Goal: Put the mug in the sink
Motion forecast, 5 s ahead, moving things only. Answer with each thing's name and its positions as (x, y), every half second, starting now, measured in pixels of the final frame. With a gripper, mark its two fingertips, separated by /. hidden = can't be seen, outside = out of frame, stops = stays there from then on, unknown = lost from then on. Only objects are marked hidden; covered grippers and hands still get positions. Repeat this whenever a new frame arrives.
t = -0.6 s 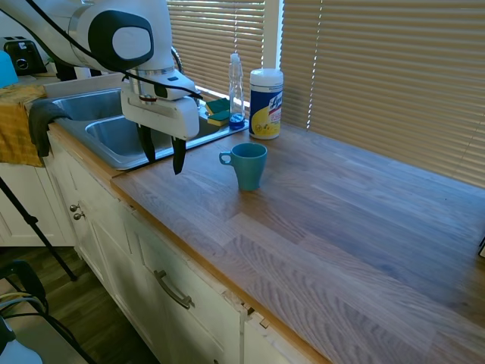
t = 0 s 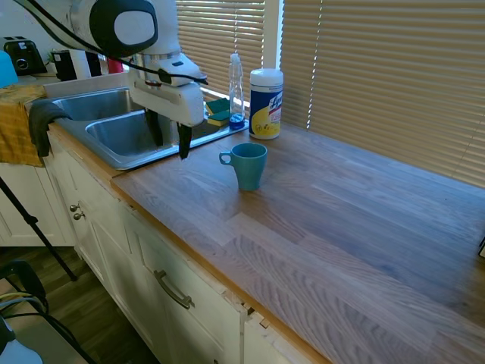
teal mug: (247, 165) (247, 165) (247, 165) (247, 165) (247, 165) (247, 164) (250, 163) (219, 129) (184, 106) (150, 94) (141, 103)
robot gripper: (159, 146)/(183, 158) (191, 153)/(210, 167) (222, 160)/(236, 175) (252, 166)/(261, 183) (252, 170)/(259, 186) (251, 173)/(258, 187) (255, 180)/(256, 184) (227, 145)/(230, 148) (193, 120)/(196, 123) (160, 105)/(162, 108) (150, 113)/(152, 115)

